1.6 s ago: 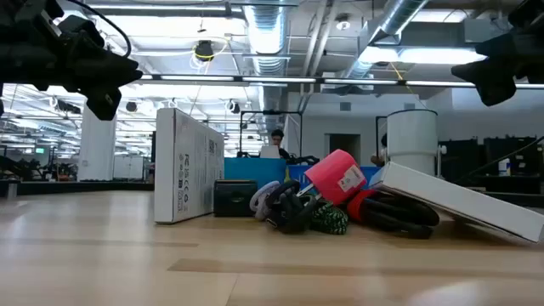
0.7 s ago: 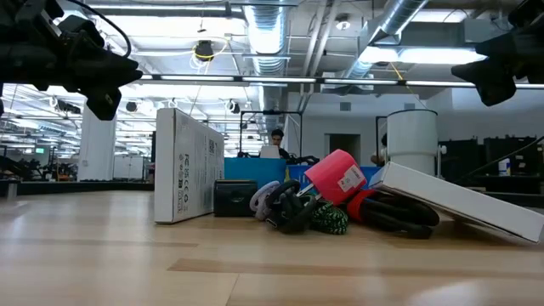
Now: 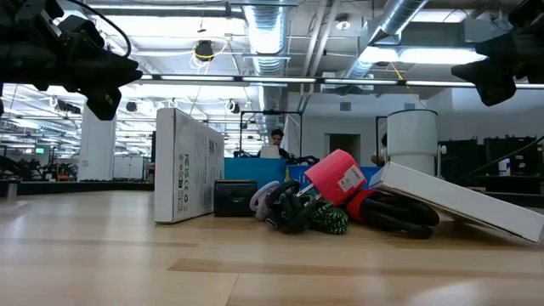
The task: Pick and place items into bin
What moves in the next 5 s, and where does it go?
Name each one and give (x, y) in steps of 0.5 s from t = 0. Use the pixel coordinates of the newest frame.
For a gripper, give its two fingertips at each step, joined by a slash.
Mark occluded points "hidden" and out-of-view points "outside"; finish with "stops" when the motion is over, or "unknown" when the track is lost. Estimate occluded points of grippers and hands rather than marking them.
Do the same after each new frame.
robot's left gripper: (141, 75)/(138, 69) (141, 75)/(138, 69) (141, 75)/(138, 69) (142, 75)/(139, 69) (150, 84)/(149, 79) outside outside outside outside outside (199, 1)/outside

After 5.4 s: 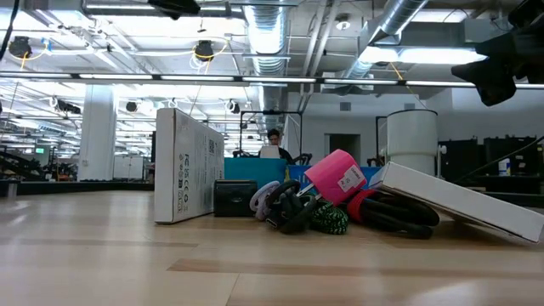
robot's left gripper: (199, 13)/(192, 7) (173, 41)/(168, 19) (161, 35)/(168, 4) (163, 33)/(170, 1) (173, 43)/(183, 17) (205, 38)/(219, 13) (204, 86)/(224, 67) (211, 64)/(230, 46) (215, 69)/(239, 58) (220, 81)/(246, 75) (212, 92)/(239, 88)

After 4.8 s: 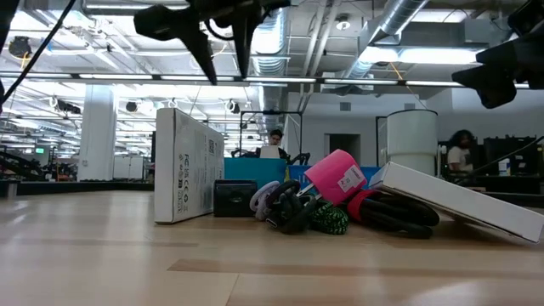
robot's left gripper: (215, 87)/(241, 82) (211, 99)/(238, 95) (216, 98)/(242, 94) (186, 100)/(213, 95) (180, 97)/(207, 90) (190, 101)/(218, 96) (184, 117)/(211, 115) (186, 119)/(213, 117) (187, 125)/(215, 124) (186, 141)/(214, 141) (187, 140)/(215, 141)

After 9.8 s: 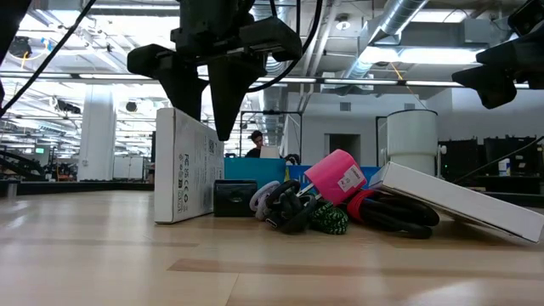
white printed cardboard box: (192, 166) (191, 166) (191, 166) (190, 166) (183, 167) (183, 165) (188, 146) (211, 103) (243, 64) (280, 43) (292, 59)
robot's left gripper: (193, 141)/(218, 142) (200, 142)/(226, 142) (195, 143)/(220, 143) (193, 142)/(213, 143) (198, 143)/(206, 144) (197, 144)/(204, 144) (202, 126)/(207, 127) (213, 85)/(219, 84) (242, 45)/(248, 43) (278, 34)/(283, 31) (290, 50)/(295, 47)

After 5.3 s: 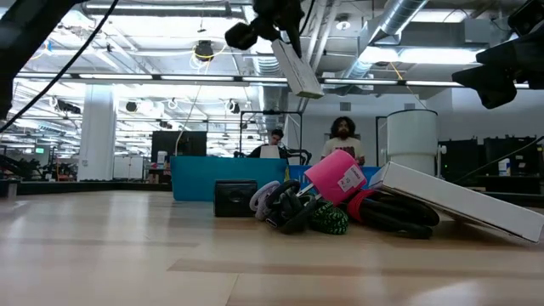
white printed cardboard box: (298, 69) (306, 76) (309, 80) (313, 89) (324, 111) (325, 131) stops
robot's left gripper: (292, 61)/(296, 59) (302, 66)/(305, 64) (304, 72)/(307, 69) (305, 73)/(308, 70) (320, 101)/(322, 99) (318, 114)/(320, 113) (314, 116)/(317, 114) (316, 115)/(319, 114) stops

